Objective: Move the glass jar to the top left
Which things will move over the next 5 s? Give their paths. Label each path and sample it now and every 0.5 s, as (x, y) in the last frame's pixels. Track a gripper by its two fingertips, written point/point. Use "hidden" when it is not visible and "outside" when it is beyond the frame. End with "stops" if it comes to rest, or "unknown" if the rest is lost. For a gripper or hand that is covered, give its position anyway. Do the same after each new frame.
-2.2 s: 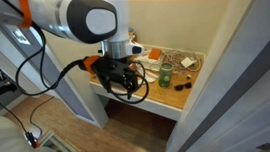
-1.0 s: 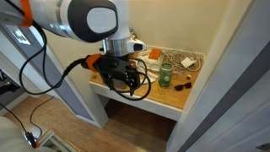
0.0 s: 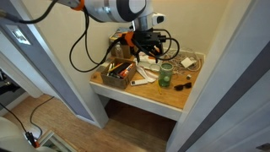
gripper: (157, 62)/(140, 62) (158, 59)/(143, 59) (163, 62)/(149, 61) (163, 62)/(149, 61) (163, 62)/(149, 61) (164, 64)/(151, 63) (166, 65)/(153, 64) (164, 67)/(155, 66) (162, 70)/(157, 69) (162, 70)/(159, 69) (162, 69)/(160, 69)

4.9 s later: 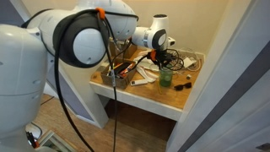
green glass jar: (166, 75) (166, 75) (167, 67) (160, 55) (156, 50) (152, 46) (145, 35) (138, 35) (136, 40) (136, 43) (136, 47)
gripper: (162, 69)/(160, 69) (162, 69)/(160, 69) (162, 61)/(160, 61) (156, 50)/(154, 50) (148, 43)/(146, 43) (148, 43)/(147, 43) (141, 32)/(140, 32) (135, 33)/(134, 33) (134, 39)/(133, 40) (134, 42)/(133, 43) (134, 47)/(133, 48)

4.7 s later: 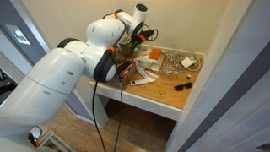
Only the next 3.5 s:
green glass jar: (136, 44) (135, 50) stops
gripper: (134, 43)/(133, 44) (134, 49)/(133, 50) (134, 50)/(133, 51) (134, 49)/(132, 51) (136, 44)/(130, 50) (136, 41)/(129, 45) (143, 43)/(133, 44) (144, 48)/(132, 47)

